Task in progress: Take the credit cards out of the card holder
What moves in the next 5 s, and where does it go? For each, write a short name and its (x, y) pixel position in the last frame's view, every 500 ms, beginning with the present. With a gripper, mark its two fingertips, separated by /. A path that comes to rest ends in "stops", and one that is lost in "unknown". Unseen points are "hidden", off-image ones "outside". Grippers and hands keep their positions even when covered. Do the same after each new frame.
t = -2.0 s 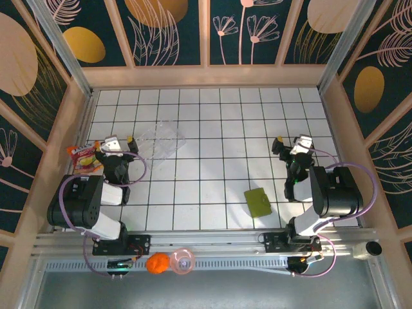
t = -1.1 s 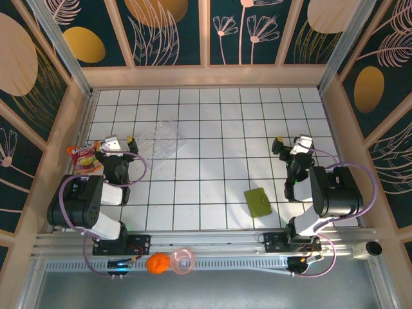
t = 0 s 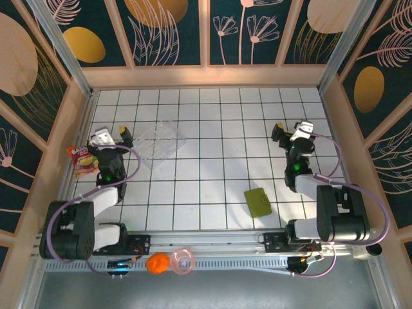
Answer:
clear acrylic tiered rack: (159, 145) (159, 145) (159, 145) (159, 145) (159, 145) (159, 145) (169, 146) (189, 150) (198, 152) stops
robot's left gripper: (94, 137)/(117, 126) (91, 145)/(100, 128) (116, 153)/(126, 142) (124, 153)/(134, 143) (124, 159)/(135, 146) (125, 161)/(137, 148) (125, 162)/(137, 149) (128, 162)/(140, 149) (129, 163)/(141, 151) (130, 164)/(142, 152) (133, 162)/(143, 151)
robot's right gripper: (283, 122)/(306, 127) (277, 122)/(296, 134) (230, 134)/(248, 136) (202, 127)/(214, 125) (180, 125)/(188, 123) (175, 130)/(182, 128) (184, 132)/(188, 131) (208, 141)/(211, 140) (220, 154)/(223, 154) (220, 154)/(232, 155) (235, 171)/(252, 174)

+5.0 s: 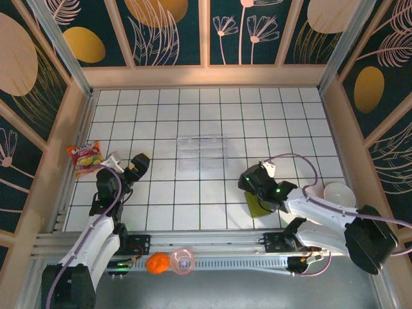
green card holder: (257, 203) (255, 205) (243, 214) (243, 215) (242, 214) (241, 214) (239, 214) (234, 214) (230, 214) (226, 210) (211, 191)
robot's left gripper: (134, 164)/(144, 153) (134, 164)/(144, 153) (137, 165)/(146, 154) (137, 167)/(146, 155) (137, 167)/(146, 156) (137, 167)/(146, 156) (137, 166)/(146, 155) (137, 166)/(146, 155) (138, 166)/(147, 156) (140, 166)/(148, 156) (152, 164)/(159, 157)
robot's right gripper: (243, 176)/(260, 181) (251, 187)/(267, 193) (222, 195)/(239, 194) (221, 211)/(243, 202) (223, 208)/(239, 202) (199, 183)/(217, 179) (224, 199)/(246, 195) (231, 206)/(252, 206) (230, 215)/(240, 215) (235, 215)/(235, 215) (217, 190)/(217, 190)

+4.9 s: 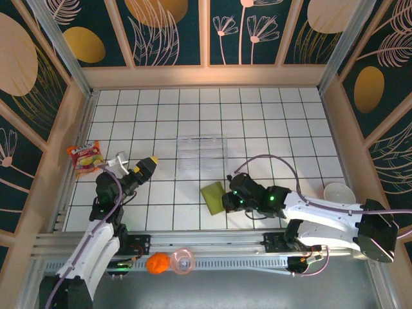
green card holder: (214, 198) (200, 166) (188, 167) (195, 165) (196, 164) (197, 164) (198, 166) (198, 169) (199, 169) (201, 169) (203, 178)
robot's left gripper: (146, 163)/(154, 156) (171, 161)/(175, 161) (182, 160)/(184, 163) (190, 160)/(190, 160) (193, 158)/(193, 158) (194, 160)/(195, 160) (194, 161)/(195, 161) stops
robot's right gripper: (221, 197)/(221, 197) (207, 165)/(207, 165) (196, 167)/(196, 167) (200, 162)/(210, 159) (202, 158)/(216, 155) (206, 157)/(210, 156) (209, 158)/(209, 158) (209, 160)/(209, 160) (227, 159)/(228, 159) (212, 163)/(222, 157) (214, 161)/(220, 158)

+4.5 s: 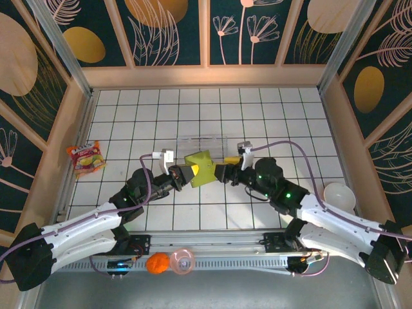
green card holder: (201, 169) (203, 178) (204, 187) (206, 196) (201, 195) (195, 194) (201, 191) (207, 193) stops
robot's left gripper: (195, 163)/(195, 163) (195, 163)/(195, 164) (196, 164)/(196, 164) (194, 187)/(199, 186) (179, 178)/(189, 175) (170, 178)/(181, 175) (172, 182)/(184, 179) (178, 184)/(186, 182) (186, 186)/(192, 185) (199, 187)/(203, 187) (207, 187)/(211, 187)
robot's right gripper: (213, 161)/(224, 156) (214, 161)/(220, 158) (213, 162)/(213, 162) (217, 187)/(217, 187) (206, 185)/(206, 185) (202, 185)/(202, 185) (206, 185)/(206, 185) (232, 195)/(232, 195) (232, 194)/(232, 194) (226, 186)/(235, 185) (215, 179)/(225, 177)

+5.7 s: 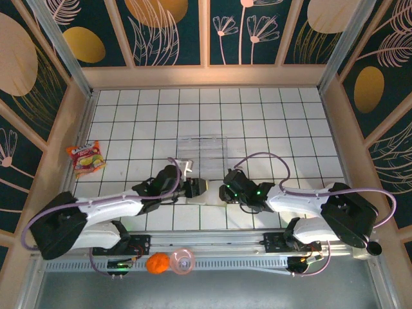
robot's left gripper: (199, 180)/(206, 180) (184, 186)/(195, 184) (193, 186)/(199, 184) (200, 186)/(205, 184) (197, 188)/(202, 187) (188, 181)/(195, 180) (196, 186)/(201, 186) (194, 188)/(196, 188) (188, 183)/(194, 183) (186, 182)/(194, 181) (197, 190)/(197, 190)
robot's right gripper: (220, 188)/(227, 188) (220, 188)/(226, 187) (219, 188)/(226, 188) (219, 188)/(225, 188) (221, 187)/(229, 186) (227, 176)/(232, 175) (211, 190)/(213, 190) (216, 190)/(218, 190) (208, 184)/(213, 182) (201, 185)/(208, 183) (202, 183)/(207, 183)

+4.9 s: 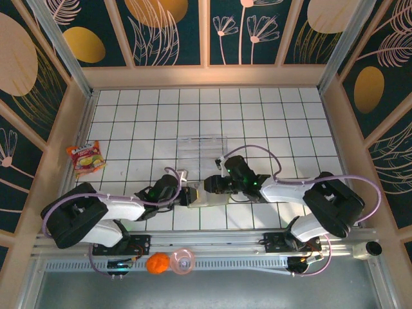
robot's left gripper: (196, 190)/(198, 190) (197, 190)/(197, 190) (198, 190)/(198, 190) (197, 189)/(197, 189) (189, 185)/(193, 185) (190, 188)/(193, 188) (192, 187)/(194, 188) (192, 188)/(194, 188) (190, 187)/(192, 187) (193, 186)/(197, 186) (195, 187)/(197, 188)
robot's right gripper: (202, 182)/(207, 181) (201, 185)/(205, 184) (199, 187)/(203, 186) (199, 184)/(205, 184) (200, 182)/(204, 181) (199, 184)/(204, 182) (197, 186)/(202, 184) (200, 184)/(206, 182) (207, 180)/(215, 179) (206, 184)/(211, 183) (206, 189)/(210, 188)

